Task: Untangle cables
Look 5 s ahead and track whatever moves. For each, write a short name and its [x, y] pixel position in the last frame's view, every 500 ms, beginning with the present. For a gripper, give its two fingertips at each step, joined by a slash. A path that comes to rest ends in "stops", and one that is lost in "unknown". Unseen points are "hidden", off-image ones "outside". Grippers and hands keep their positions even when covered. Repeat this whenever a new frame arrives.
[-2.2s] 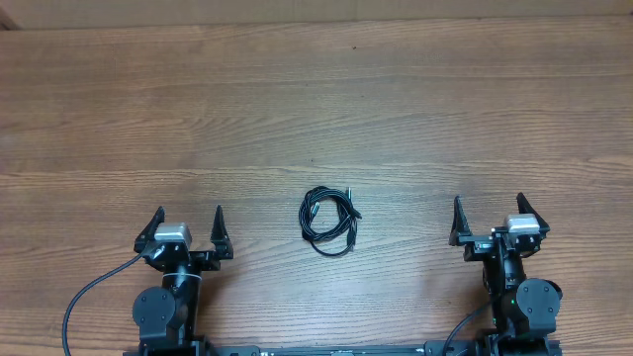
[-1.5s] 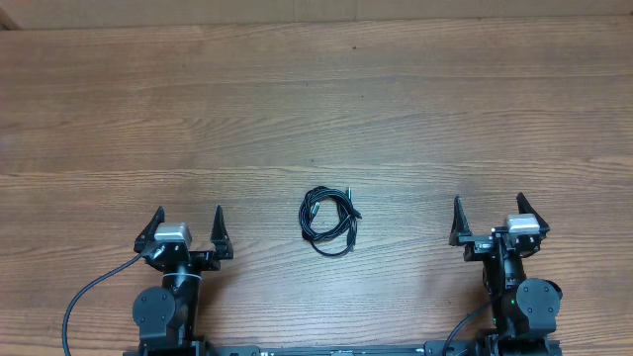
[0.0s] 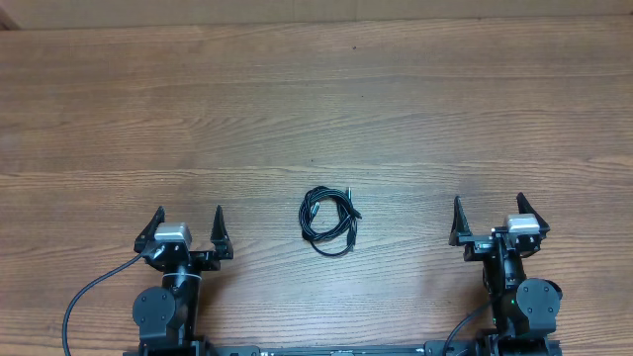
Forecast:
robot's left gripper: [165, 210]/[217, 208] [165, 210]/[217, 208] [164, 210]/[218, 208] [156, 207]/[211, 204] [123, 199]/[188, 194] [86, 152]/[163, 147] [145, 120]/[209, 121] [227, 154]/[271, 150] [256, 199]/[306, 193] [274, 216]/[312, 205] [289, 223]/[315, 215]

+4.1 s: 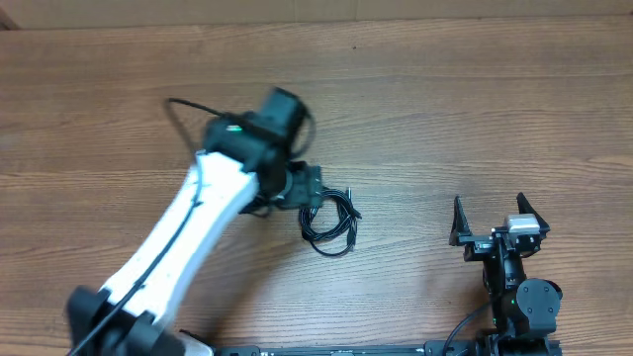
black coiled cable bundle: [329, 220] [329, 220] [329, 220] [329, 220] [329, 220] [329, 220] [323, 216] [326, 192] [345, 174] [351, 173] [358, 187]
robot's left gripper: [265, 205]/[314, 200] [274, 216]/[310, 204] [290, 226]/[311, 220] [293, 225]/[311, 220] [294, 228]/[308, 224] [297, 227]/[308, 223] [302, 225]/[303, 225] [302, 194]/[303, 194] [316, 165]/[316, 165] [324, 164]/[325, 164] [336, 173]/[337, 174]
robot's right gripper: [460, 199]/[516, 195] [460, 199]/[516, 195] [460, 199]/[516, 195] [460, 199]/[516, 195] [460, 199]/[516, 195] [460, 199]/[516, 195] [460, 199]/[516, 195] [459, 199]/[516, 195] [451, 201]/[506, 194] [420, 221]/[458, 206] [396, 223]/[415, 202]

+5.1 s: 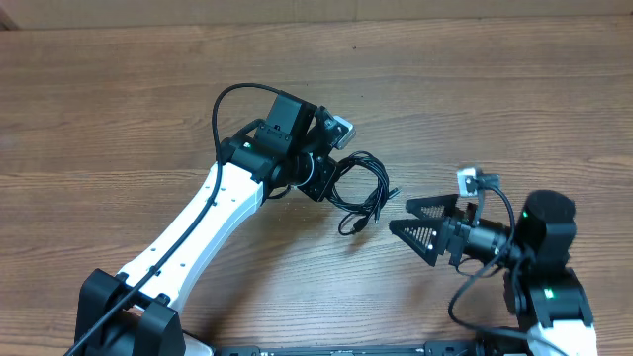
black coiled cable bundle: [359, 190] [345, 180] [331, 171] [333, 173] [343, 177] [349, 176] [357, 167] [364, 168] [350, 175] [347, 173] [363, 173]
robot's left gripper: [337, 175]/[337, 175] [332, 188]/[332, 188] [309, 175]/[309, 175] [310, 173]/[310, 173] [316, 172]/[316, 172] [326, 166]/[326, 166] [332, 165]/[333, 165] [339, 170]/[339, 170] [316, 166]/[317, 166] [313, 161]/[313, 161] [331, 166]/[331, 166]
robot's right gripper: [392, 224]/[406, 203] [382, 205]/[390, 199] [365, 210]/[375, 210] [364, 201]/[378, 202] [361, 199]/[371, 201] [363, 195]/[368, 197] [365, 194]/[370, 196] [367, 195]/[367, 195] [367, 205]/[367, 205] [354, 195]/[354, 195] [361, 177]/[361, 177]

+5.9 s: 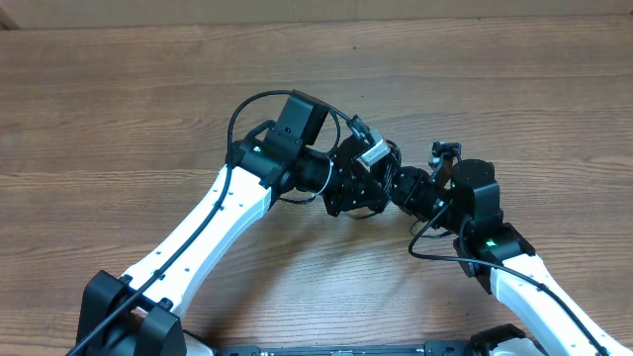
black coiled cable bundle: [380, 178] [357, 174] [340, 177] [331, 170] [339, 167] [356, 178] [360, 178] [368, 177] [369, 174] [356, 168] [341, 165]
robot's left gripper: [388, 199]/[388, 199] [360, 176]/[360, 176] [342, 175]/[342, 176] [334, 171]/[334, 171] [328, 162]/[328, 162] [349, 177]/[349, 177] [350, 176]/[350, 176] [353, 180]/[353, 180] [374, 195]/[374, 195] [368, 183]/[368, 183] [340, 158]/[340, 158]
robot's right gripper: [377, 173]/[382, 177] [373, 173]/[397, 193] [373, 175]/[397, 196] [378, 186]/[391, 197] [370, 183]/[382, 191] [365, 184]/[375, 189] [366, 190]/[366, 190] [360, 175]/[360, 175] [365, 169]/[365, 169] [361, 167]/[377, 177] [361, 177]/[383, 195]

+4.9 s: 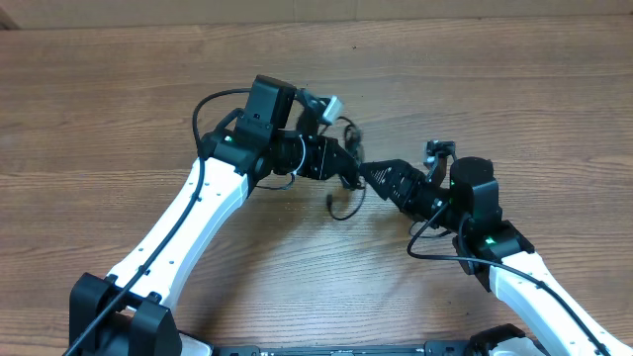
black coiled cable bundle: [345, 163] [325, 174] [306, 185] [321, 185] [341, 193] [330, 205] [332, 202] [340, 195] [354, 186] stops
robot's left gripper: [351, 161]/[351, 161] [311, 160]/[311, 160] [308, 160]/[308, 159] [321, 162]/[321, 161] [336, 168]/[336, 167] [331, 178]/[339, 153] [310, 176]/[334, 145] [293, 176]/[323, 159] [300, 179]/[323, 167] [322, 189]/[349, 176] [329, 192]/[348, 181]
robot's right gripper: [362, 170]/[383, 186] [363, 187]/[388, 208] [356, 200]/[385, 200] [349, 199]/[371, 179] [340, 199]/[361, 180] [352, 193]/[353, 193] [354, 193]/[354, 193] [354, 192]/[354, 192] [372, 179]/[372, 180] [369, 182]/[369, 182] [368, 183]/[368, 183]

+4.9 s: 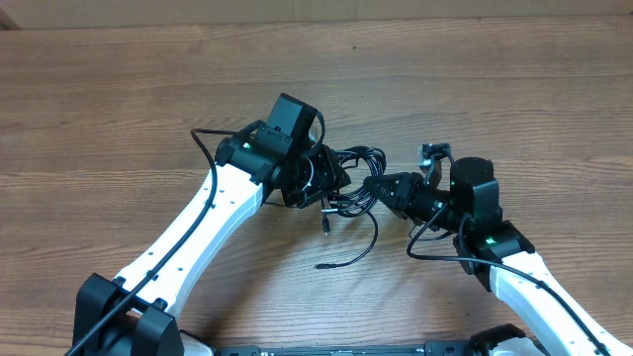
black coiled cable bundle: [353, 189] [352, 189] [348, 183] [341, 176] [328, 168] [331, 162] [337, 160] [344, 158] [345, 156] [341, 165] [335, 173]
robot's left gripper: [329, 192]/[349, 180] [328, 199]/[354, 184] [344, 189]/[347, 187] [328, 171]/[329, 171] [324, 174]/[324, 173] [326, 173]/[326, 173] [334, 171]/[334, 170] [341, 171]/[341, 171] [338, 167]/[338, 166] [322, 163]/[322, 162] [303, 158]/[303, 158]
robot's right gripper: [368, 183]/[368, 183] [368, 184]/[368, 184] [369, 183]/[369, 183] [366, 188]/[376, 200] [360, 196]/[377, 211] [330, 202]/[342, 206] [305, 220]/[311, 222] [333, 228]/[333, 228] [365, 199]/[365, 199] [359, 195]/[376, 207] [356, 198]/[381, 194]

